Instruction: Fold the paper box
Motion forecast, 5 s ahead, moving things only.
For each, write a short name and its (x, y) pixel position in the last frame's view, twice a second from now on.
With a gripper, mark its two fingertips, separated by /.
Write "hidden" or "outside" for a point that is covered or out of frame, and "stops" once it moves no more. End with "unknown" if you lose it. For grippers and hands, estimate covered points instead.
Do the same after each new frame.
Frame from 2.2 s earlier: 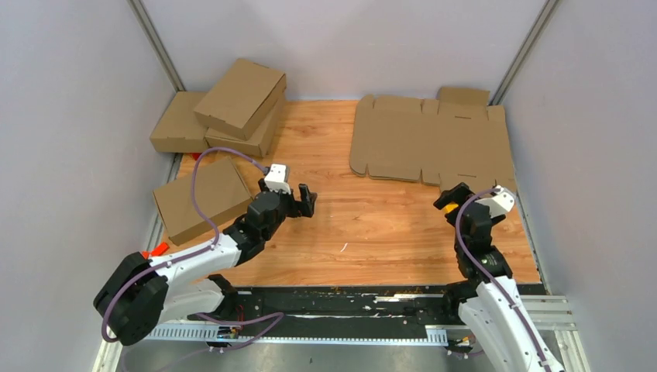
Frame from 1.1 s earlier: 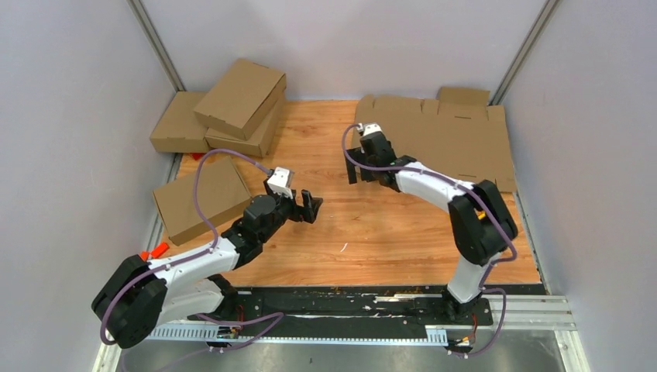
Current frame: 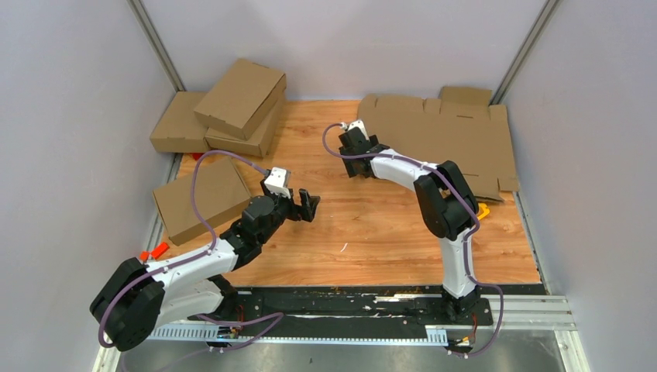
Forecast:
brown cardboard box blank: (436, 140) (440, 139) (440, 139) (441, 139) (442, 138) (444, 137) (447, 136) (451, 140) (423, 157) (396, 173) (378, 184)
flat spare cardboard blank: (435, 146) (439, 144) (439, 144) (439, 144) (439, 144) (439, 144) (439, 144) (434, 148) (425, 153) (416, 158) (411, 161)
robot's left gripper: (293, 189)/(318, 196) (291, 188)/(316, 195) (291, 188)/(316, 195) (292, 188)/(316, 195) (292, 188)/(317, 195) (292, 189)/(317, 195) (292, 189)/(317, 196) (294, 190)/(318, 197) (286, 192)/(311, 195) (282, 192)/(305, 191) (275, 190)/(300, 187)
robot's right gripper: (360, 168)/(379, 161) (370, 162)/(381, 159) (371, 161)/(391, 156) (362, 168)/(380, 160) (367, 165)/(377, 160) (369, 160)/(370, 159) (376, 160)/(377, 160) (405, 135)/(406, 135) (356, 166)/(357, 165) (364, 206)/(396, 194) (395, 207)/(425, 213)

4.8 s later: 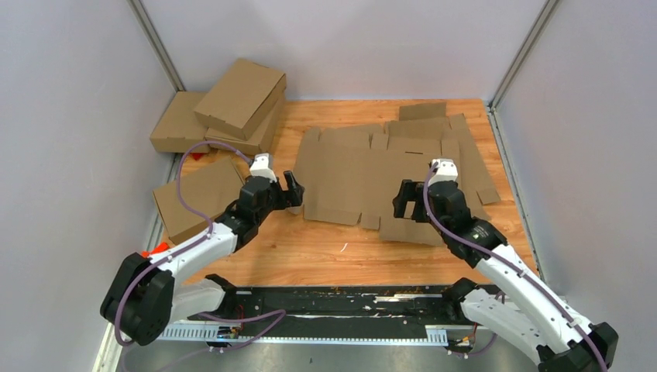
brown cardboard box blank: (378, 184) (378, 184) (378, 184) (373, 182) (379, 182) (384, 181) (383, 180) (374, 186) (363, 185) (361, 188) (370, 205)
robot's left gripper: (277, 190)/(302, 187) (273, 193)/(298, 190) (273, 193)/(297, 190) (272, 197)/(297, 193) (277, 206)/(300, 202) (297, 200)/(313, 198) (305, 199)/(309, 198) (297, 199)/(297, 199) (284, 186)/(284, 186) (288, 186)/(288, 186) (295, 189)/(295, 189)
robot's right gripper: (394, 201)/(426, 202) (408, 227)/(437, 240) (412, 239)/(433, 264) (413, 241)/(414, 242) (425, 240)/(425, 241) (424, 240)/(424, 241) (420, 238)/(421, 239) (408, 223)/(431, 240) (405, 200)/(435, 207) (422, 191)/(449, 204) (425, 191)/(450, 206)

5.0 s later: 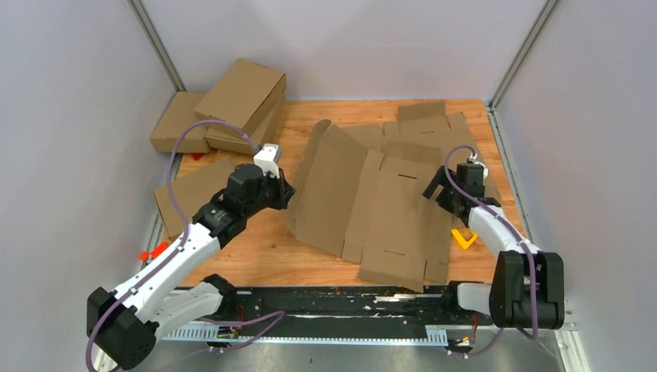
brown cardboard box blank: (371, 207) (364, 208) (362, 211) (358, 214) (357, 215) (355, 214) (354, 204) (348, 175) (345, 154) (348, 165) (354, 161)
robot's left gripper: (294, 189)/(294, 189) (286, 191)/(286, 191) (288, 194)/(288, 194) (278, 210)/(286, 209) (279, 218)/(289, 217) (285, 218)/(288, 218) (285, 207)/(285, 207) (281, 184)/(281, 184) (278, 177)/(278, 177) (285, 188)/(285, 188) (300, 193)/(300, 193)
robot's right gripper: (426, 191)/(451, 206) (432, 193)/(456, 209) (430, 205)/(435, 209) (429, 207)/(433, 209) (428, 208)/(432, 211) (423, 210)/(428, 213) (422, 204)/(423, 205) (414, 168)/(415, 169) (411, 156)/(412, 156) (408, 170)/(409, 170) (409, 172)/(411, 172)

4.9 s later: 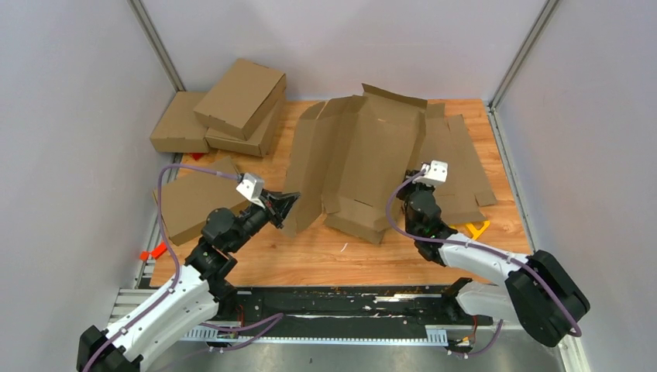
brown cardboard box blank: (354, 161) (352, 161) (350, 161) (345, 159) (342, 160) (338, 161) (334, 162) (337, 164) (341, 166) stops
robot's left gripper: (299, 192)/(299, 192) (303, 202)/(303, 202) (301, 204)/(301, 204) (299, 195)/(299, 195) (300, 201)/(300, 201) (281, 209)/(290, 212) (270, 177)/(287, 180) (271, 167)/(271, 167) (284, 170)/(284, 170) stops
robot's right gripper: (408, 171)/(410, 171) (408, 176)/(410, 176) (402, 178)/(403, 178) (403, 155)/(404, 155) (403, 163)/(404, 164) (397, 165)/(398, 165) (395, 166)/(396, 166) (393, 166)/(395, 166) (391, 153)/(406, 154) (391, 151)/(419, 152) (406, 149)/(431, 150)

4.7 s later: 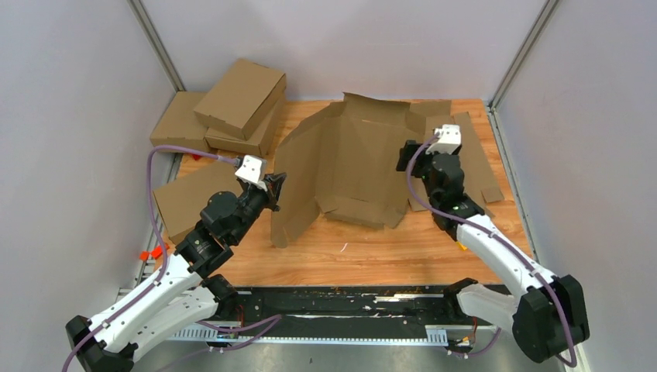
brown cardboard box blank: (345, 165) (345, 165) (347, 159) (347, 161) (347, 166) (347, 166) (344, 166) (341, 166) (335, 166) (325, 170) (323, 171)
robot's left gripper: (285, 173)/(285, 173) (285, 173)/(285, 173) (286, 168)/(286, 168) (292, 183)/(292, 183) (290, 196)/(290, 196) (290, 197)/(290, 197) (291, 197)/(291, 197) (294, 198)/(294, 198) (293, 198)/(293, 198) (285, 194)/(285, 194) (281, 192)/(281, 192)
robot's right gripper: (403, 149)/(433, 151) (402, 150)/(416, 150) (406, 137)/(407, 137) (405, 155)/(406, 156) (396, 162)/(407, 164) (418, 158)/(441, 164) (414, 164)/(417, 164) (388, 165)/(397, 164) (377, 174)/(389, 170) (370, 184)/(384, 177) (363, 191)/(375, 181)

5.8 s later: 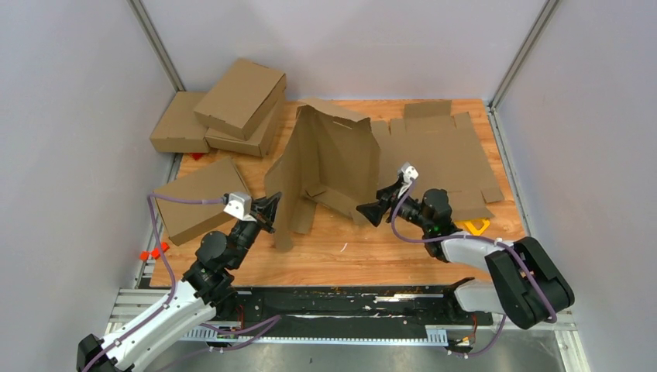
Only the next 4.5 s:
brown cardboard box blank: (324, 172) (325, 168) (326, 169) (325, 169) (330, 169) (338, 170) (331, 163) (335, 164) stops
robot's right gripper: (357, 205)/(370, 192) (344, 201)/(368, 188) (344, 209)/(368, 194) (343, 212)/(367, 196) (349, 195)/(372, 189) (359, 191)/(386, 190) (373, 200)/(399, 203) (383, 179)/(407, 188) (386, 179)/(407, 191) (383, 183)/(394, 191)

